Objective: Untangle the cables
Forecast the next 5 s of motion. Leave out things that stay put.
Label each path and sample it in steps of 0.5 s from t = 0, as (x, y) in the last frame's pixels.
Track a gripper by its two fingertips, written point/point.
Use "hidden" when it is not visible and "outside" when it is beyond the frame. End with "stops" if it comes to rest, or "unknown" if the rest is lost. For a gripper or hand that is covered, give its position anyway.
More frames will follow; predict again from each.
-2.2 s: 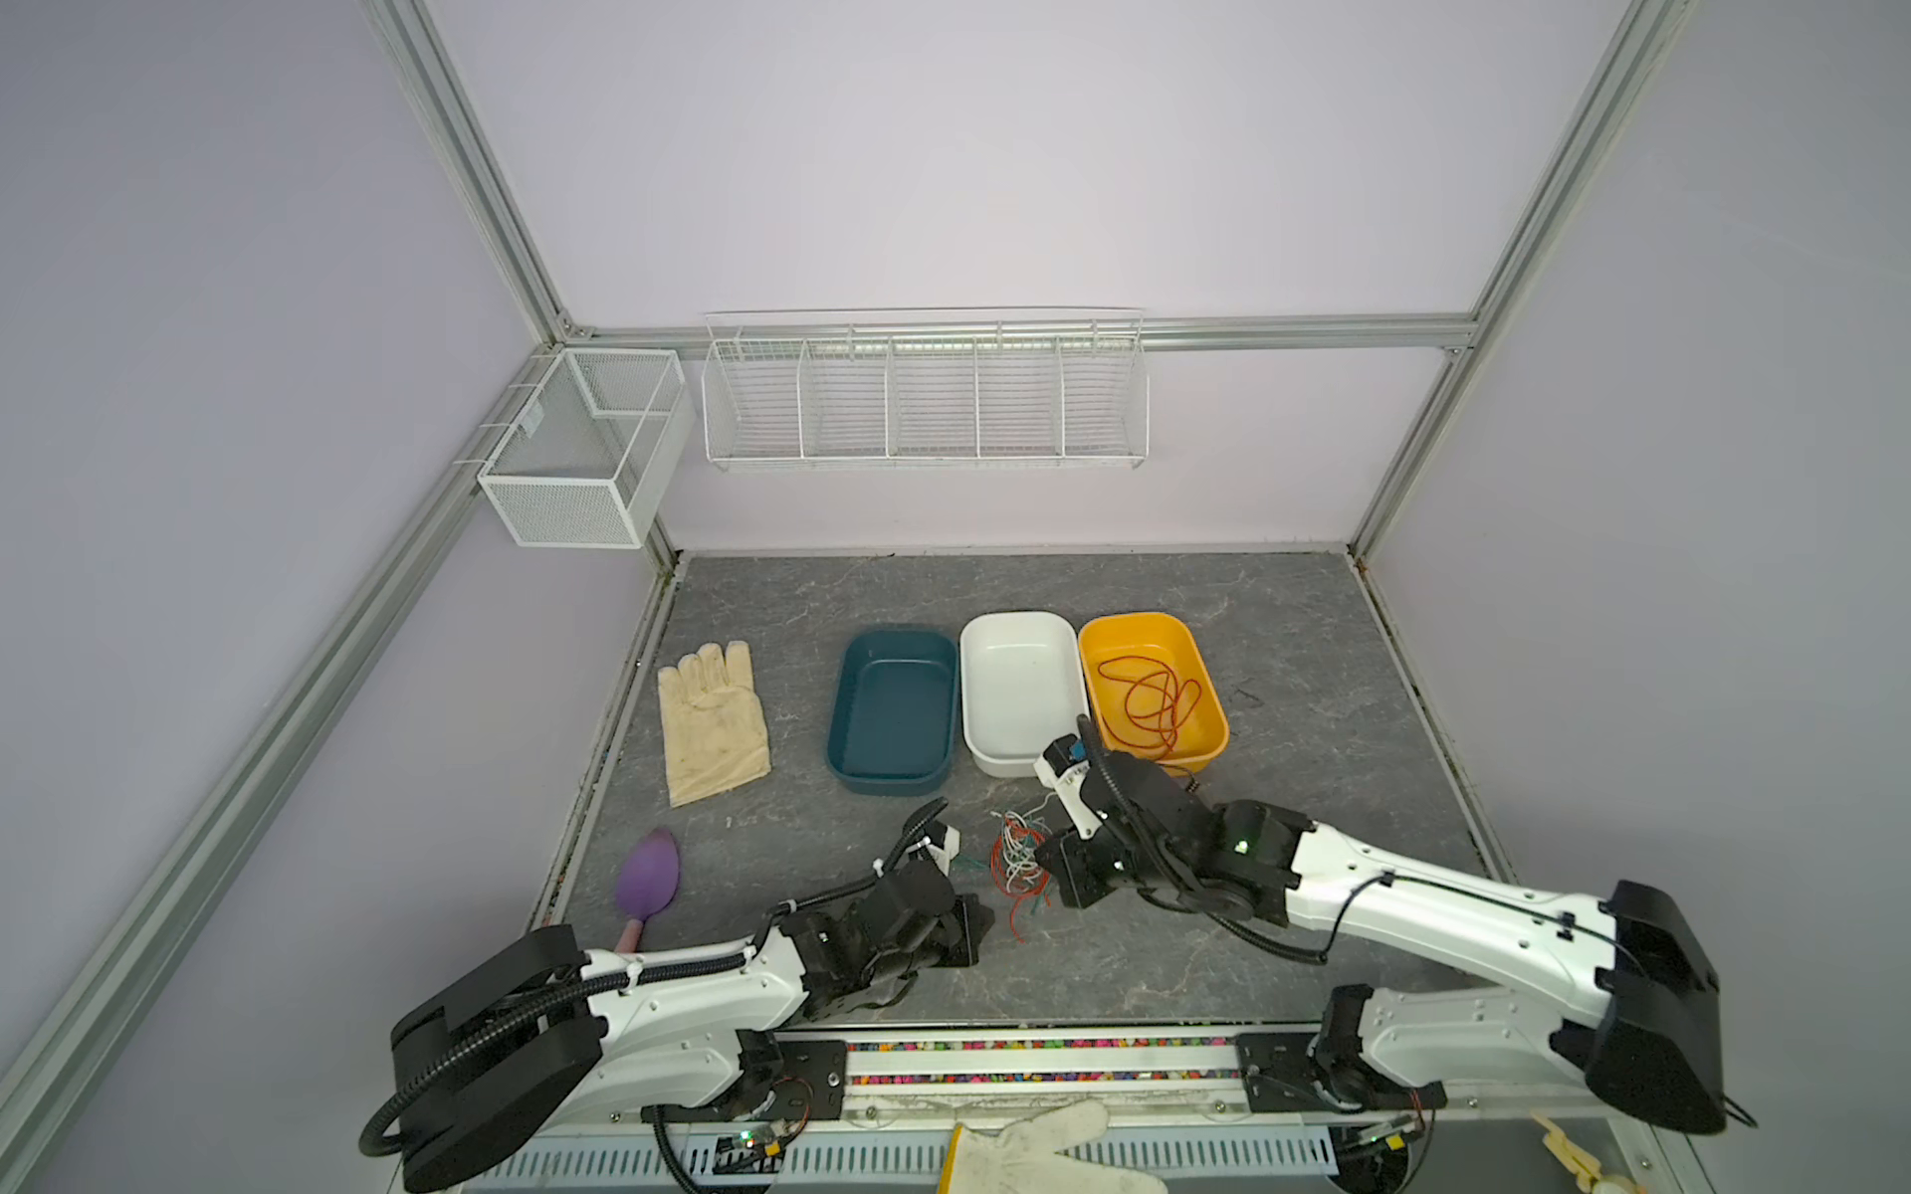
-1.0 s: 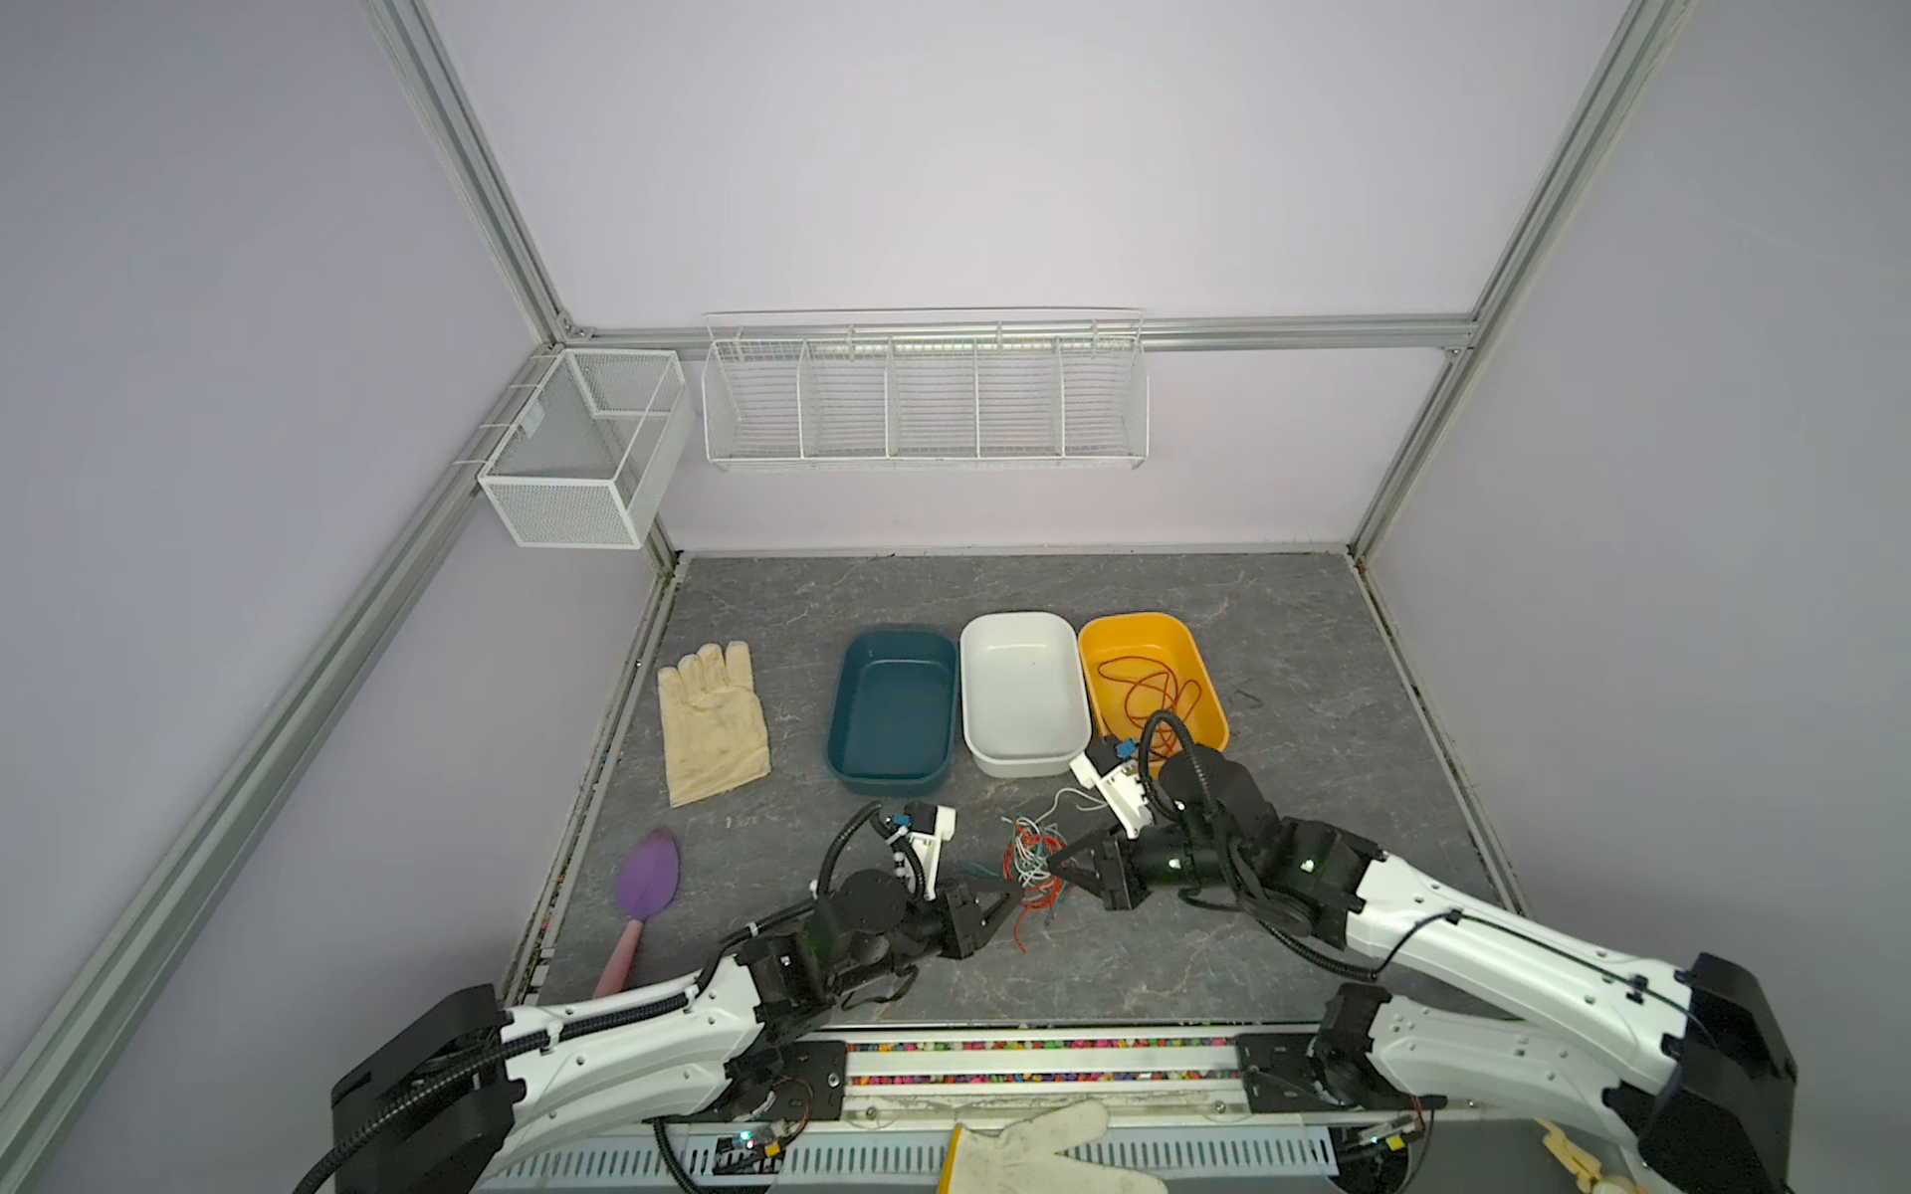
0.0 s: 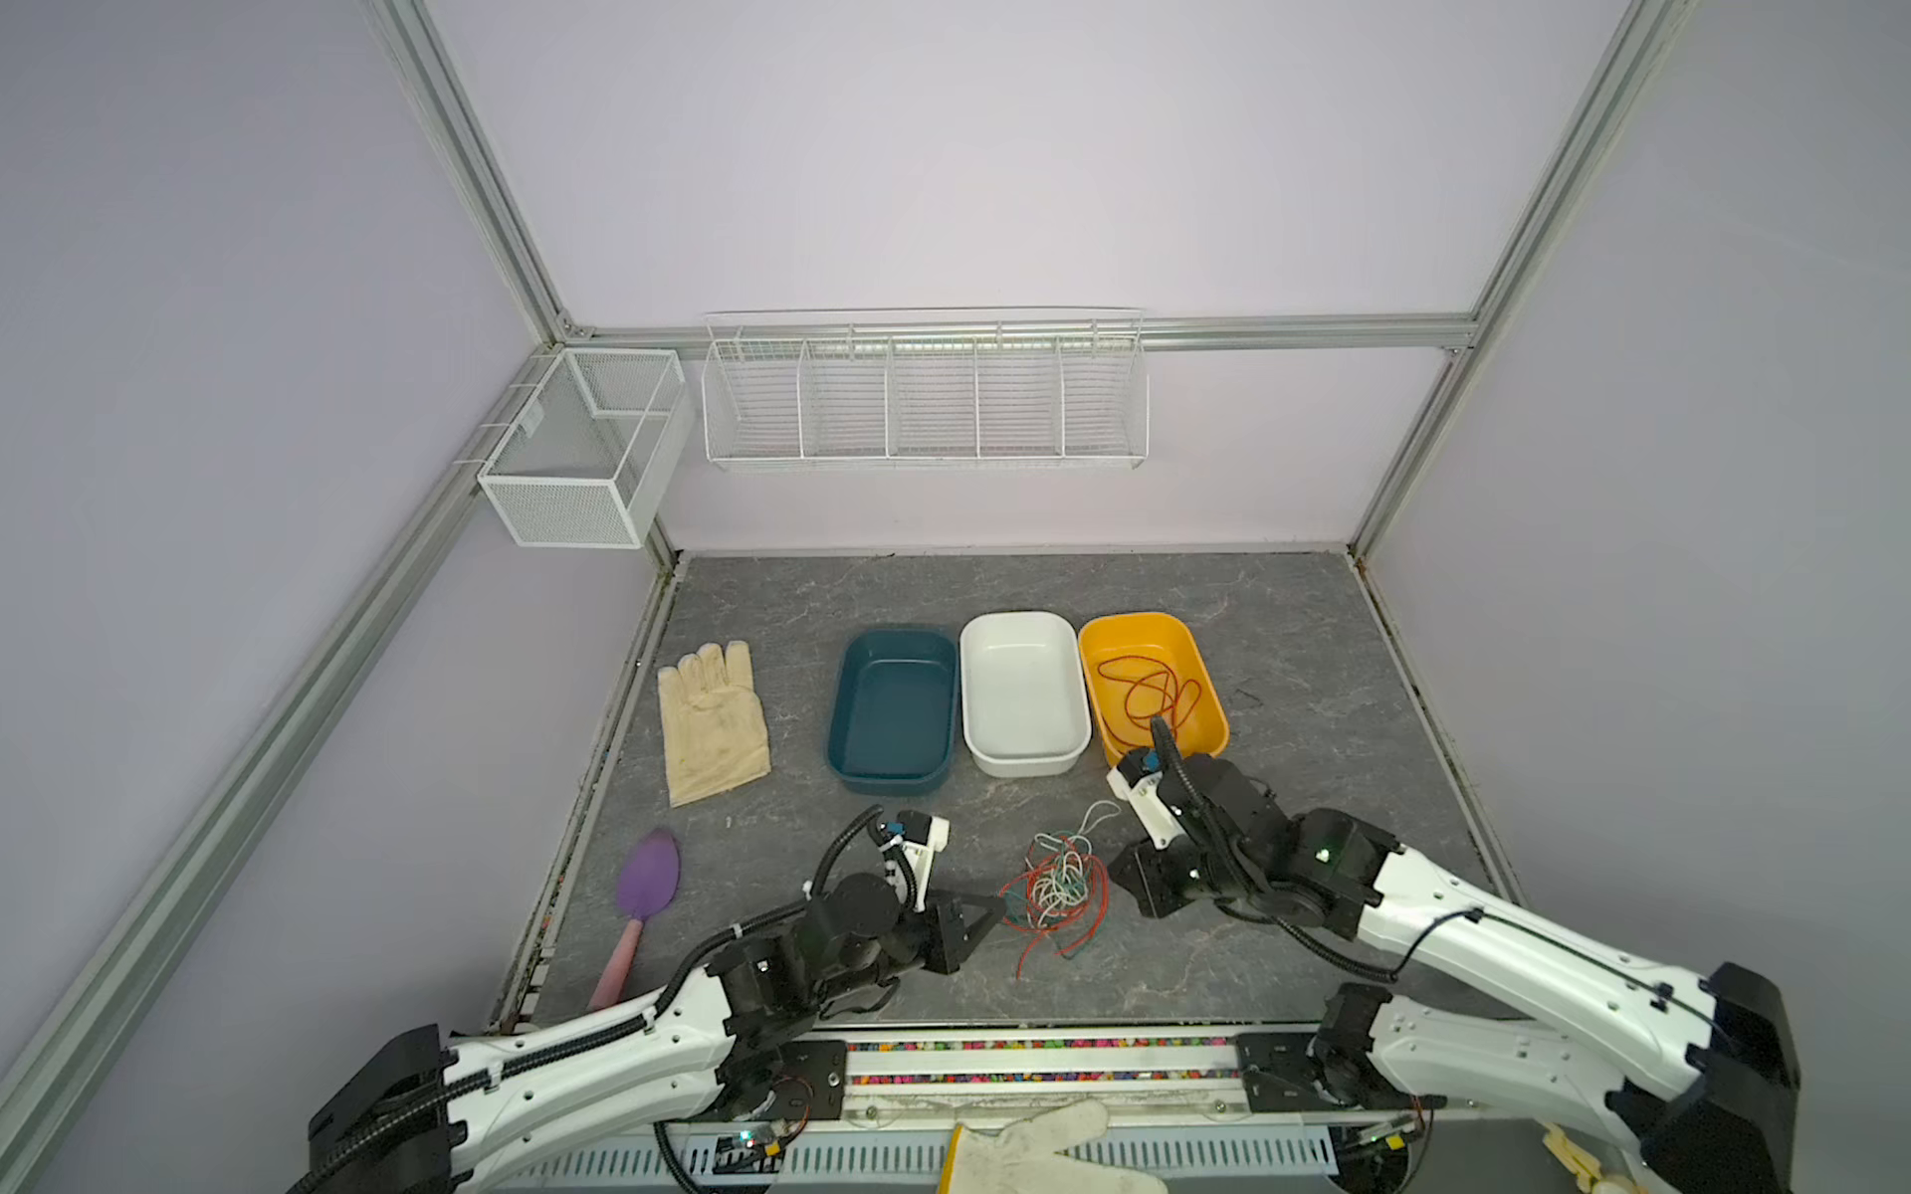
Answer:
red cable: (1060, 904) (1018, 904) (1018, 903) (1006, 874) (1001, 822) (974, 795) (927, 759) (927, 738) (990, 740) (1072, 696) (1146, 627)
red cable: (1063, 898) (1021, 910) (1022, 907) (1023, 899) (1039, 884) (1071, 873) stops
white cable: (1066, 863) (1031, 879) (1022, 893) (1017, 902) (1025, 904) (1053, 885) (1063, 872) stops
green cable: (1057, 887) (1010, 919) (1012, 918) (1010, 907) (1022, 890) (1053, 867) (1044, 863) stops
dark green cable: (1054, 881) (1009, 901) (1010, 903) (1008, 893) (1016, 873) (1040, 852) (1028, 832) (1015, 821) stops
left gripper: (1006, 901)/(1003, 910) (992, 893)/(989, 904) (998, 885)/(996, 894) (981, 871)/(979, 879) (957, 842)/(957, 848) (914, 821)/(914, 827) (874, 780)/(874, 786) (883, 760)/(883, 766) (948, 750)/(948, 756) (1061, 671)/(1061, 677) (1134, 593)/(1134, 599)
right gripper: (1108, 866)/(1114, 878) (1087, 870)/(1093, 879) (1039, 869)/(1047, 884) (1034, 871)/(1042, 891) (1053, 864)/(1060, 882) (1090, 848)/(1094, 866) (1112, 846)/(1115, 867) (1134, 837)/(1142, 869) (1177, 816)/(1197, 869) (1185, 854)/(1228, 910) (1217, 878)/(1277, 947)

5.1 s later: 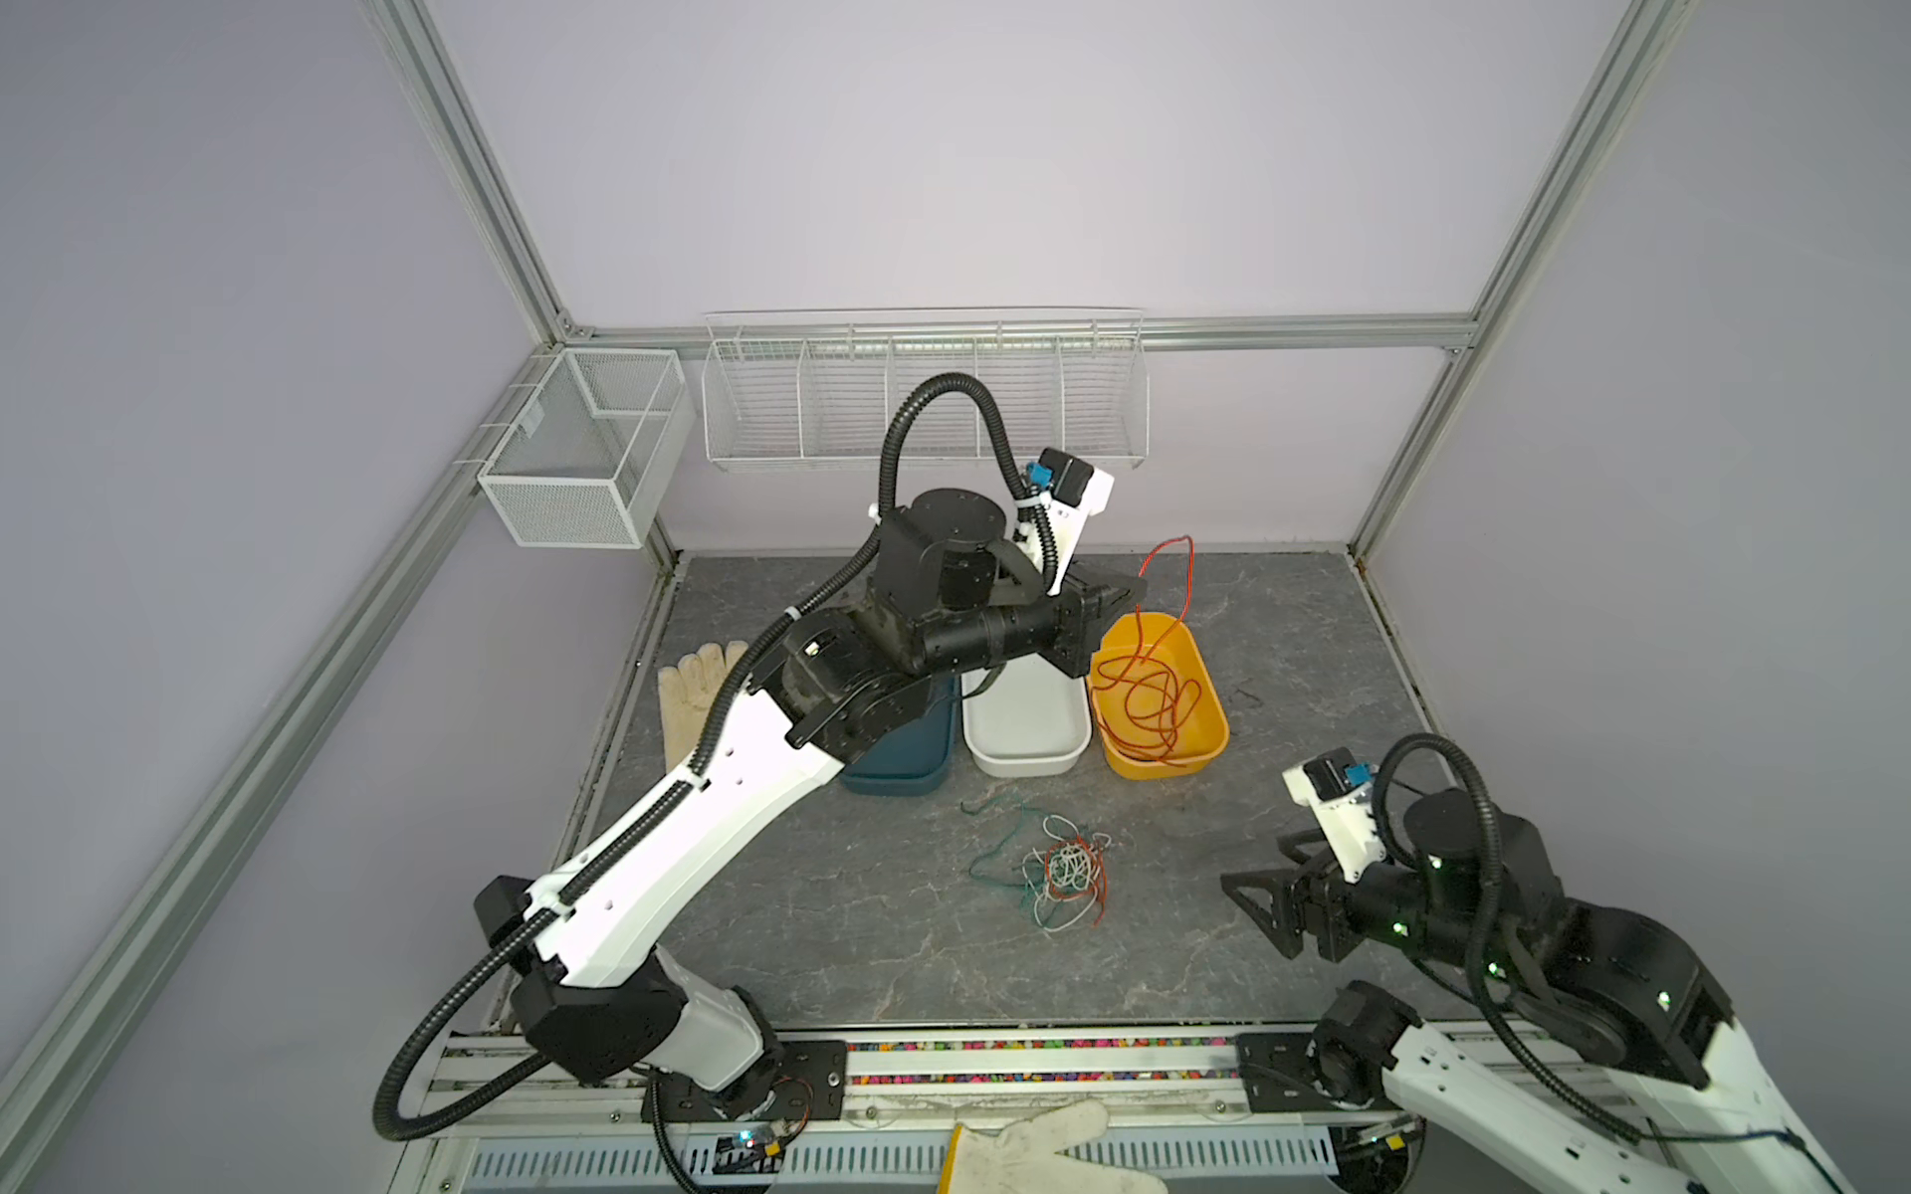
red cable: (1156, 618) (1170, 610) (1168, 640) (1164, 669) (1157, 690) (1156, 701) stops
left gripper: (1144, 582)/(1144, 588) (1170, 559)/(1169, 565) (1176, 578)/(1173, 587) (1181, 605)/(1178, 614) (1181, 629)/(1178, 638) (1176, 650)/(1173, 658) (1170, 662)/(1167, 668) (1182, 672)/(1179, 678) (1168, 694)/(1163, 702) (1172, 680)/(1162, 697) (1146, 648)/(1134, 675)

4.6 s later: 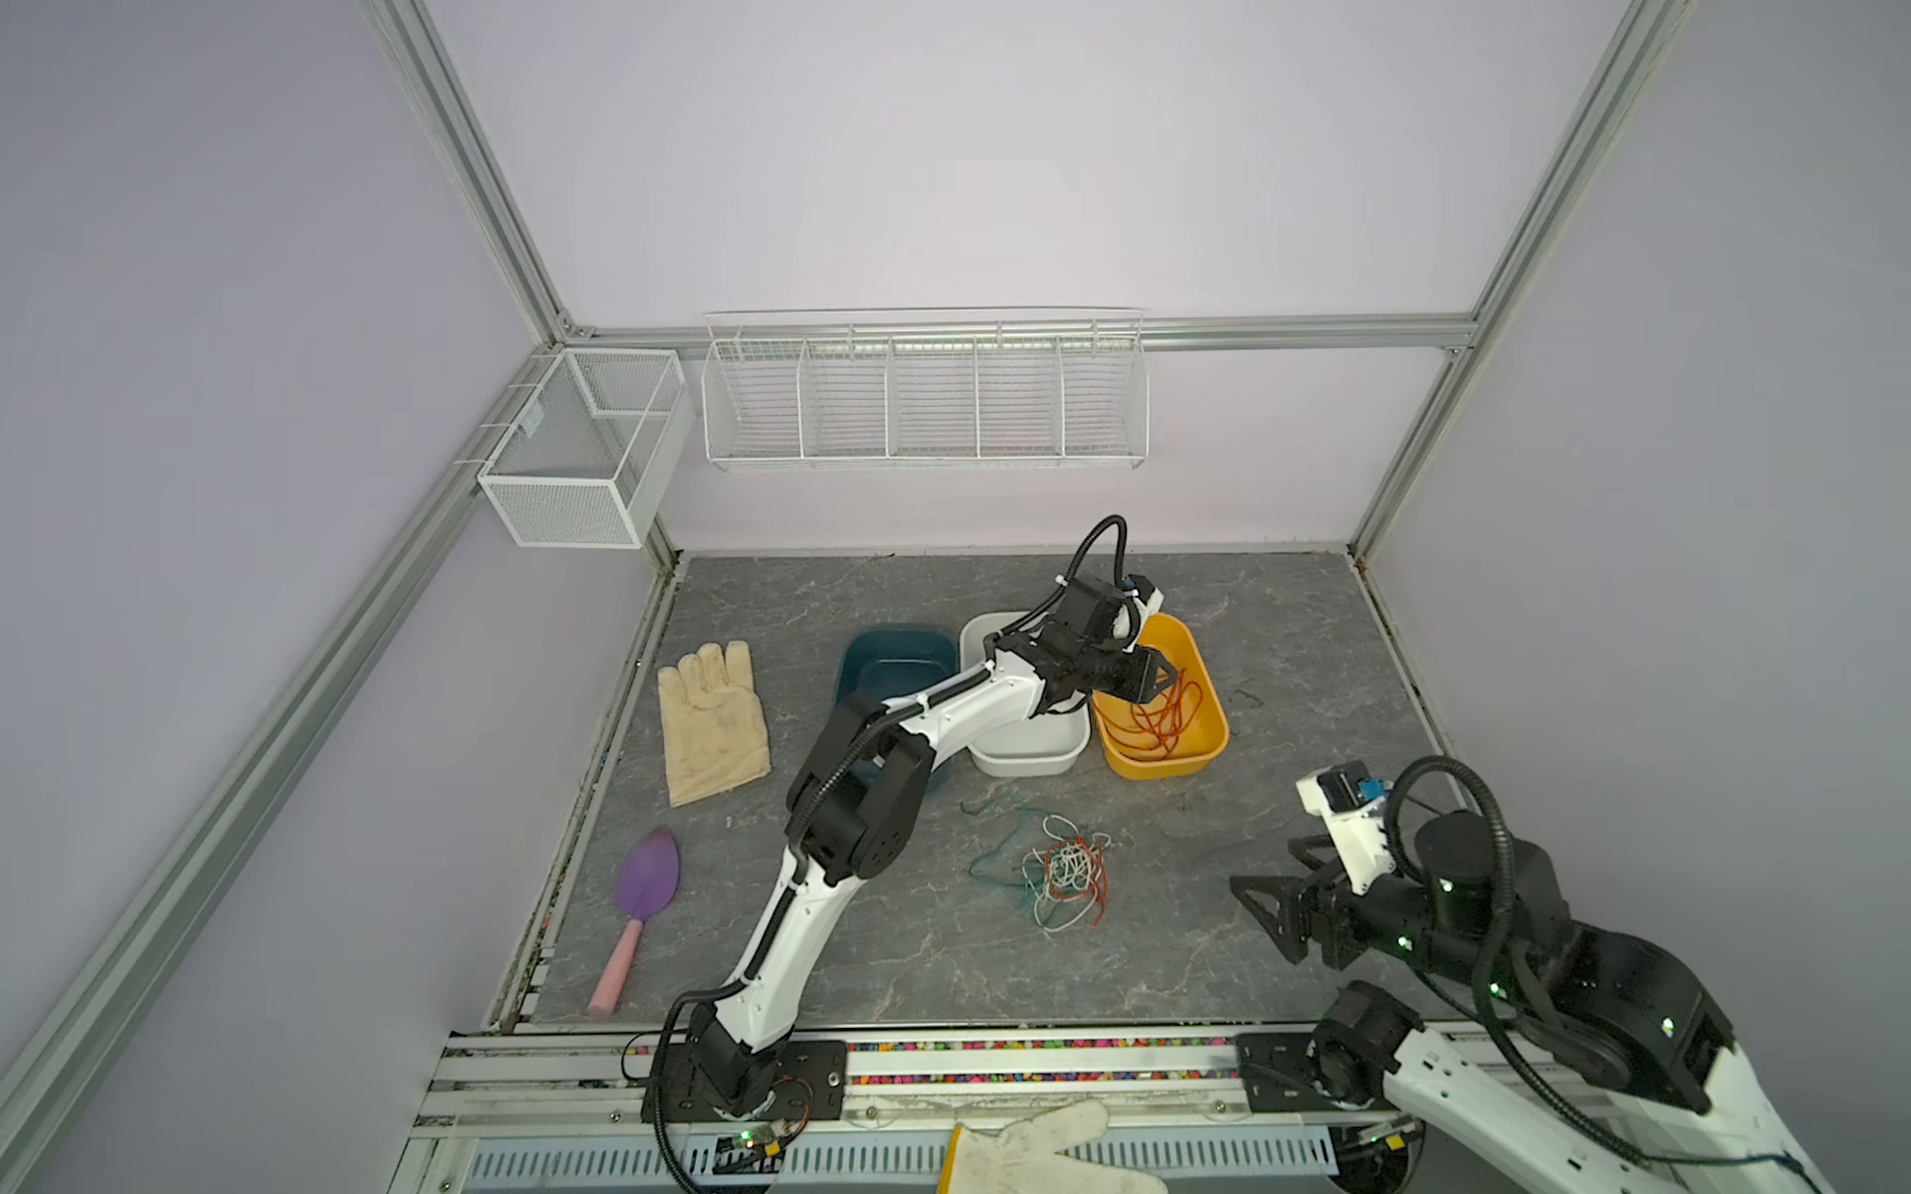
left gripper: (1176, 672)/(1165, 693) (1135, 639)/(1123, 669) (1093, 606)/(1081, 645) (991, 674)/(982, 711) (926, 714)/(920, 747) (915, 710)/(909, 743) (918, 710)/(912, 743) (921, 712)/(915, 746) (928, 717)/(922, 753) (957, 723)/(947, 770) (994, 810)/(982, 857)
right gripper: (1230, 881)/(1293, 958) (1211, 854)/(1260, 922) (1191, 827)/(1227, 887) (1165, 744)/(1178, 787) (1158, 688)/(1155, 716) (1155, 667)/(1154, 687) (1147, 666)/(1152, 684) (1127, 675)/(1133, 698) (1124, 679)/(1129, 718) (1108, 791)/(1132, 834) (1092, 886)/(1128, 928)

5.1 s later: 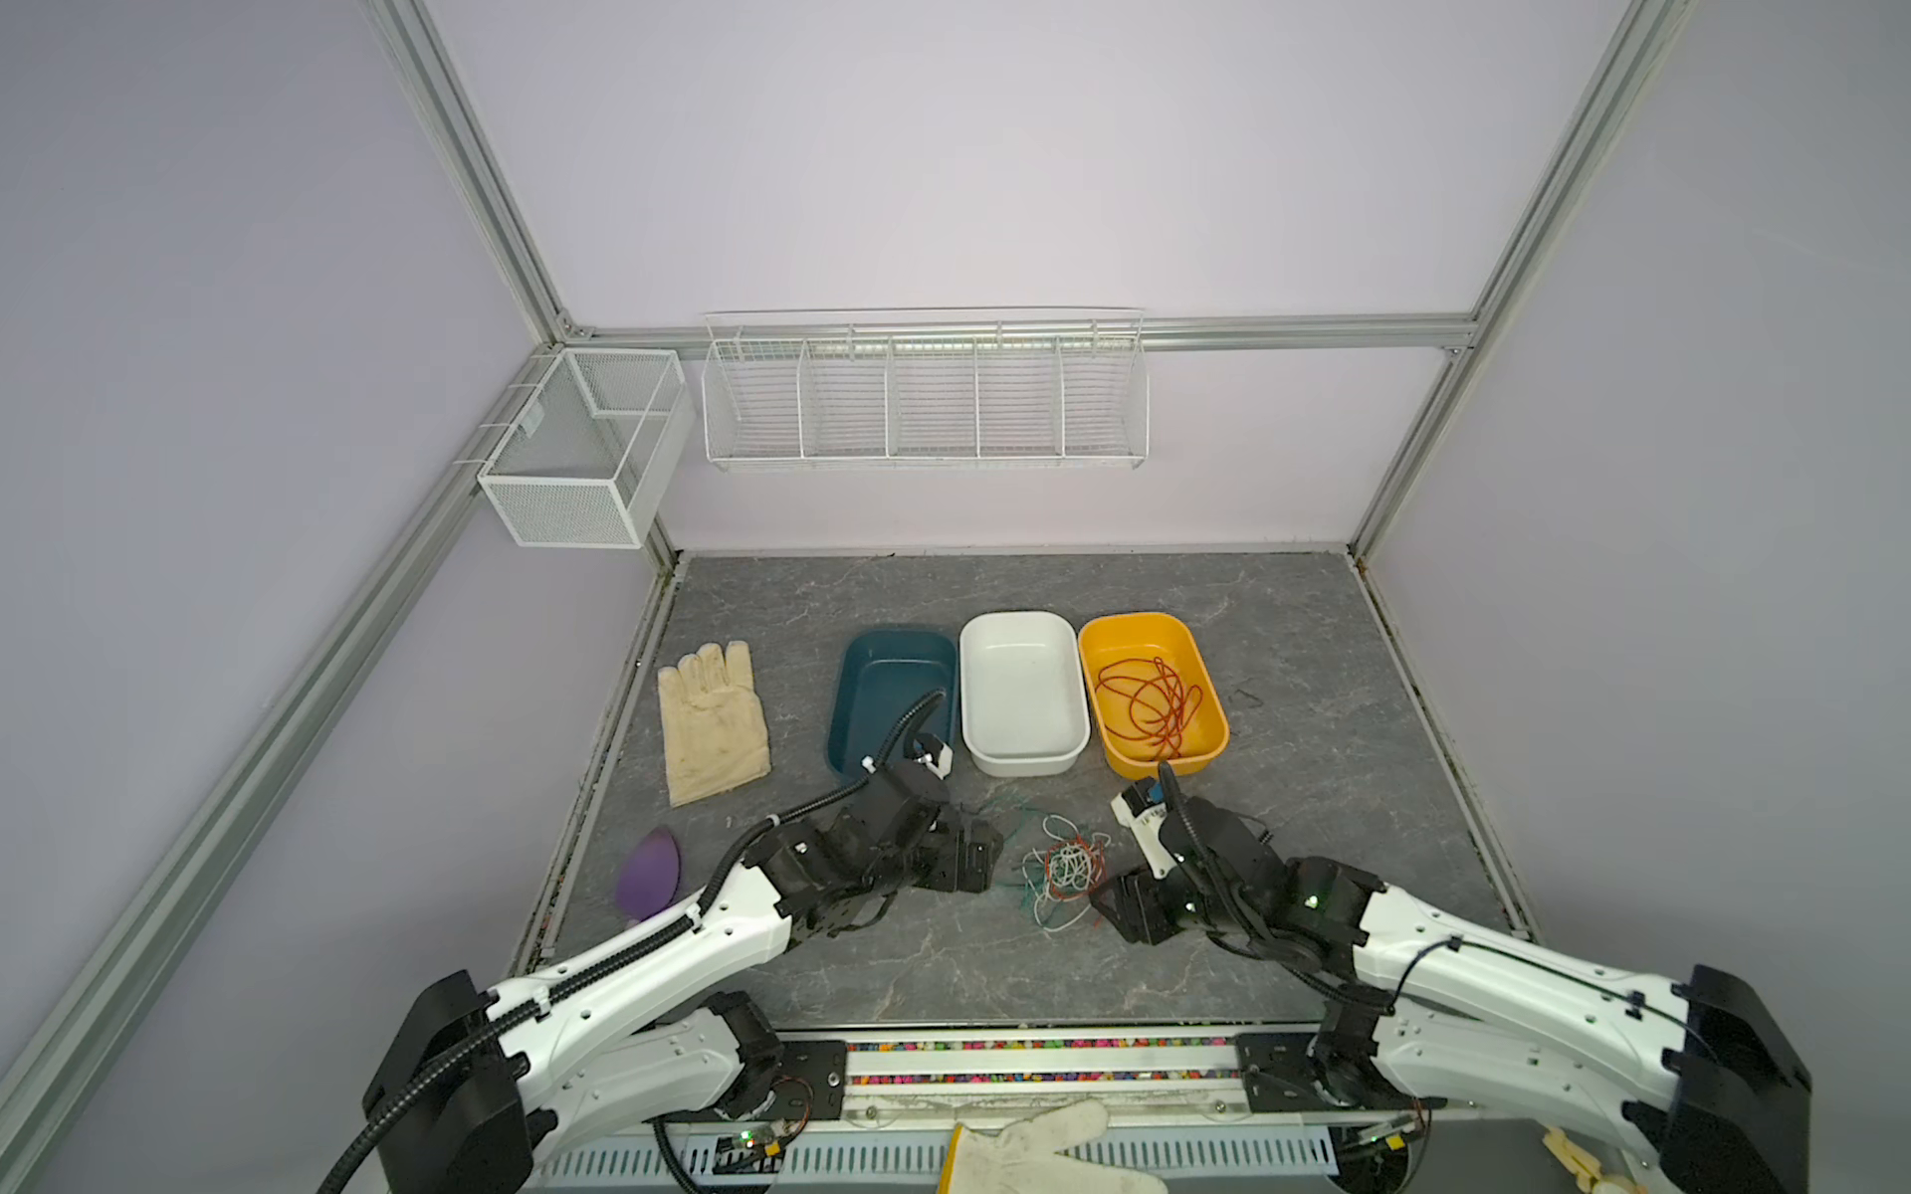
red cable: (1075, 872) (1075, 872) (1075, 872) (1075, 874) (1077, 878) (1078, 876) (1083, 872) (1146, 845) (1225, 798) (1233, 770) (1188, 693)
white cable: (1063, 872) (1063, 872) (1063, 872) (1063, 872) (1062, 872) (1053, 874) (1033, 881) (992, 875) (955, 856) (961, 854) (979, 848)
green cable: (1030, 860) (1030, 860) (1034, 860) (1036, 860) (1035, 861) (1025, 860) (998, 861) (955, 866) (927, 862) (938, 860) (955, 854)
dark green cable: (1015, 821) (1015, 821) (1017, 825) (1018, 827) (1018, 827) (1012, 826) (985, 830) (942, 841) (920, 843) (929, 839) (950, 833)
left gripper: (1000, 839)/(988, 884) (1018, 881)/(1006, 928) (1028, 886)/(1017, 930) (1031, 892)/(1023, 927) (1025, 897)/(1020, 917) (1012, 898)/(1009, 912) (978, 901)/(975, 913) (932, 903)/(929, 915) (911, 901)/(908, 913) (926, 901)/(923, 913) (952, 895)/(950, 907)
right gripper: (1090, 895)/(1126, 937) (1087, 890)/(1123, 934) (1091, 890)/(1123, 938) (1094, 888)/(1125, 939) (1091, 890)/(1119, 931) (1093, 887)/(1108, 909) (1134, 867)/(1139, 882) (1217, 840)/(1217, 855) (1283, 793)/(1280, 808) (1287, 737)/(1287, 752) (1248, 654)/(1248, 669)

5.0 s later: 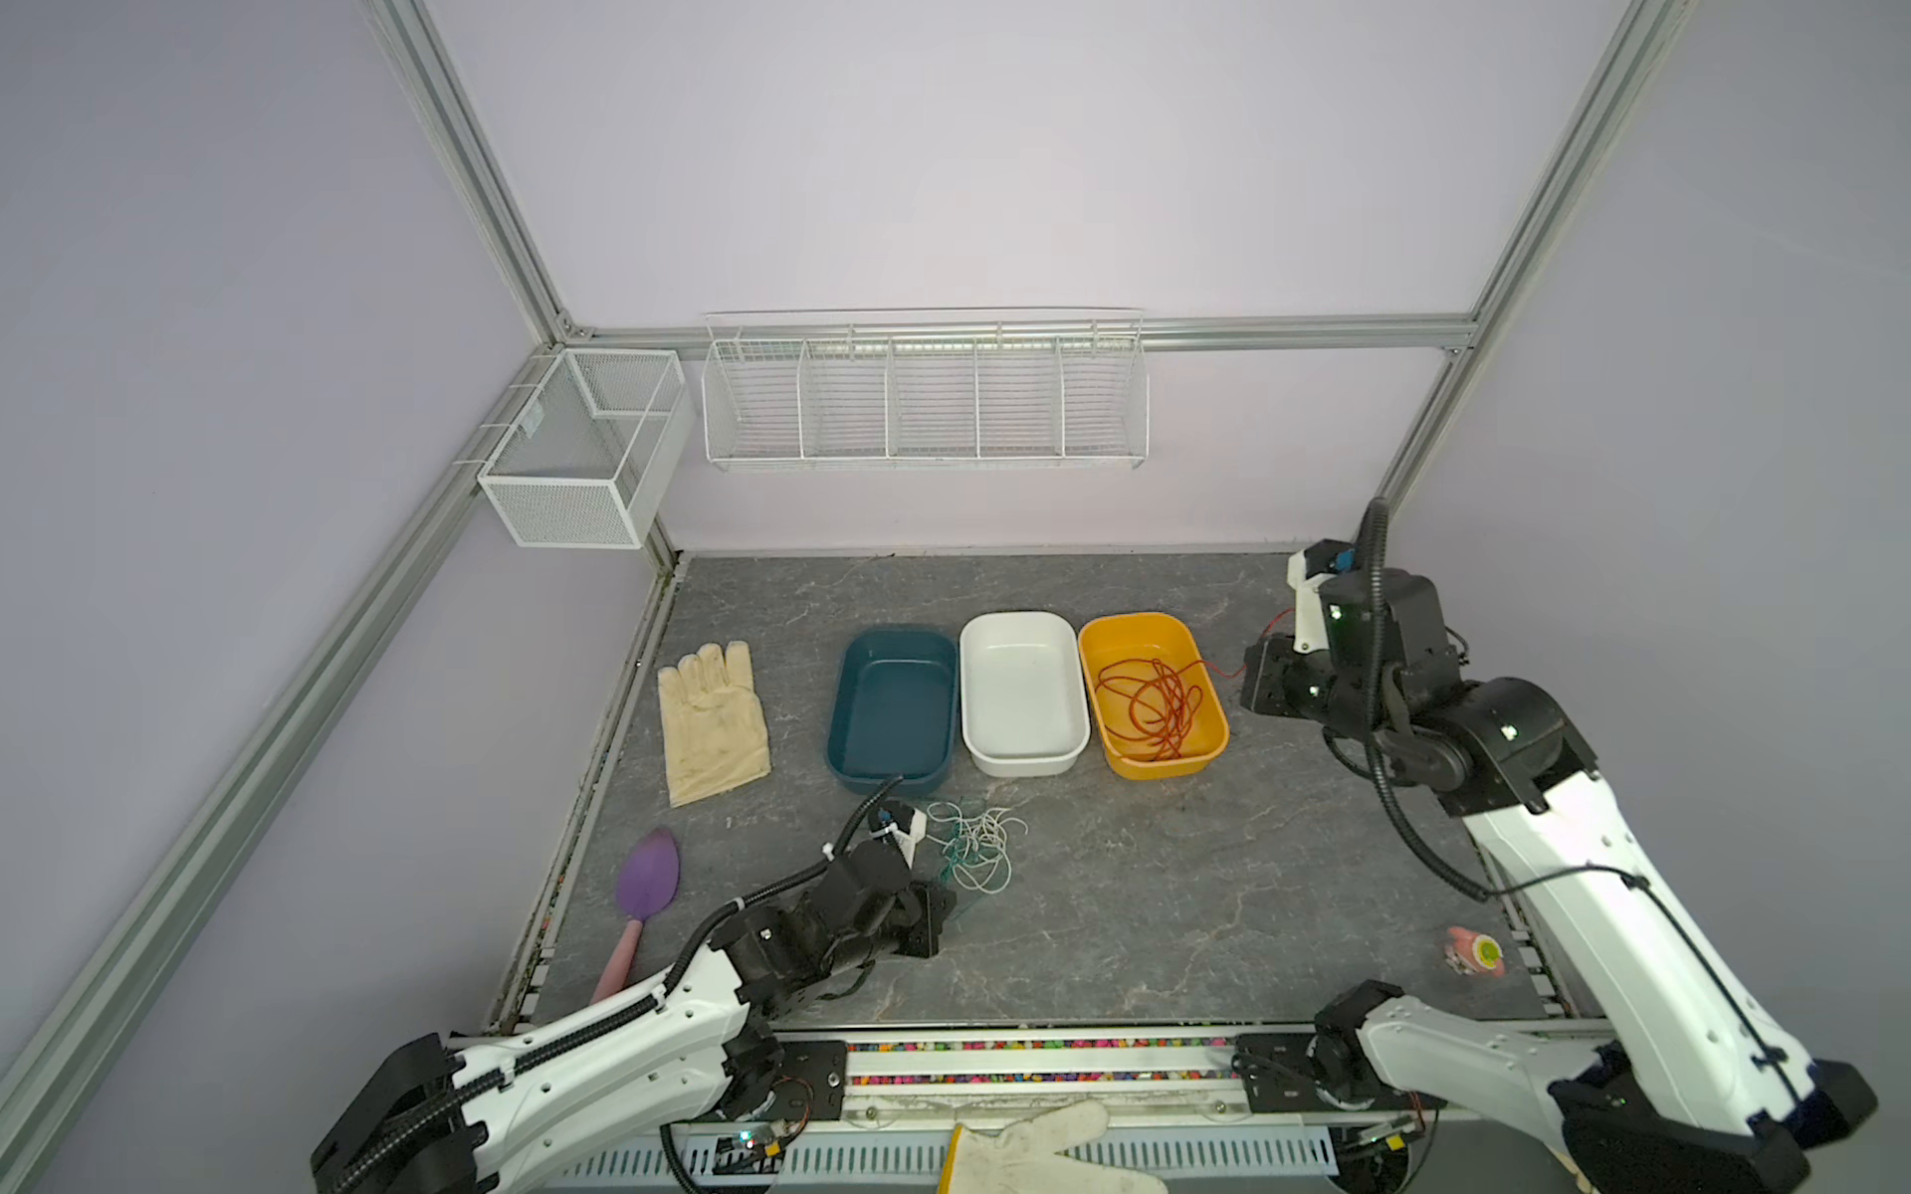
red cable: (1188, 693) (1162, 701) (1158, 701) (1153, 703) (1146, 704) stops
green cable: (955, 854) (982, 860) (994, 857) stops
dark green cable: (950, 833) (976, 833) stops
left gripper: (952, 895)/(950, 907) (982, 904)/(979, 916) stops
right gripper: (1248, 654)/(1248, 669) (1209, 636)/(1209, 651) (1203, 633)/(1203, 648) (1187, 644)/(1188, 659) (1163, 659)/(1165, 674) (1134, 682)/(1139, 701) (1124, 684)/(1130, 715) (1132, 672)/(1136, 712) (1099, 716)/(1114, 758) (1039, 833)/(1066, 863) (1030, 859)/(1050, 881)

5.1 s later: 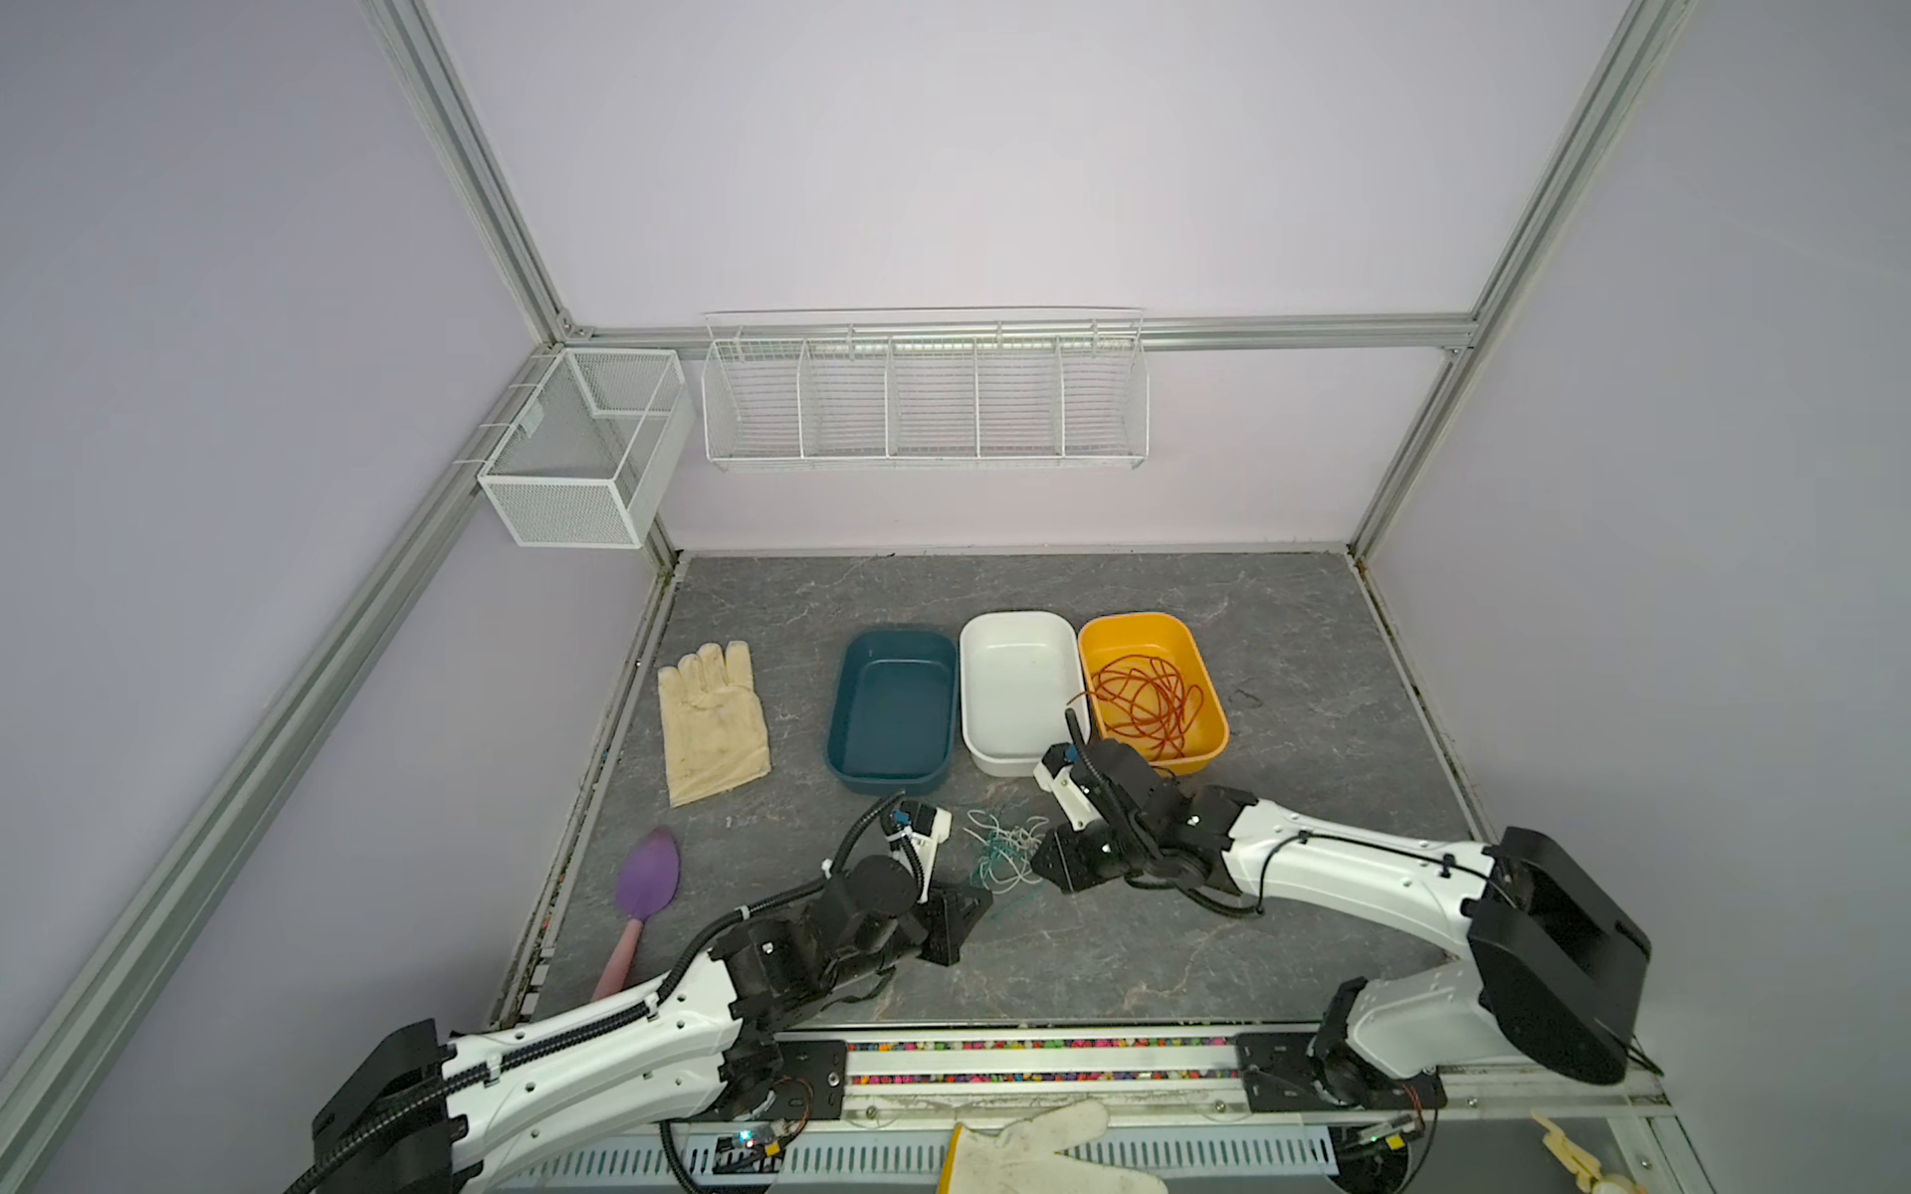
white cable: (1006, 848) (1027, 845) (1047, 858) (1049, 858) (1041, 855) (1037, 852) (1041, 849) (1095, 838) (1162, 827) (1170, 836) (1183, 866)
green cable: (997, 851) (1012, 842) (1021, 856) (1013, 865) (1008, 863) (1006, 862) (1006, 860) (1054, 853) (1114, 845) (1123, 848) (1129, 875)
dark green cable: (988, 827) (988, 830) (987, 824) (991, 802) (989, 791) (990, 790) (986, 796) (983, 813) (979, 833) (994, 785) (1039, 710)
left gripper: (988, 893)/(985, 904) (988, 884)/(985, 893) (981, 872)/(978, 881) (972, 850)/(969, 859) (966, 839)/(963, 848) (965, 838)/(962, 847) (957, 844)/(954, 853) (941, 862)/(938, 871) (923, 884)/(920, 893) (961, 830)/(959, 839) (1024, 716)/(1021, 728)
right gripper: (1030, 860)/(1048, 881) (1054, 839)/(1063, 857) (1082, 843)/(1095, 871) (1106, 847)/(1132, 891) (1084, 855)/(1125, 904) (1047, 830)/(1086, 874) (1046, 802)/(1064, 827) (1121, 784)/(1130, 803) (1215, 767)/(1218, 785) (1212, 791)/(1221, 806) (1227, 803)/(1236, 821)

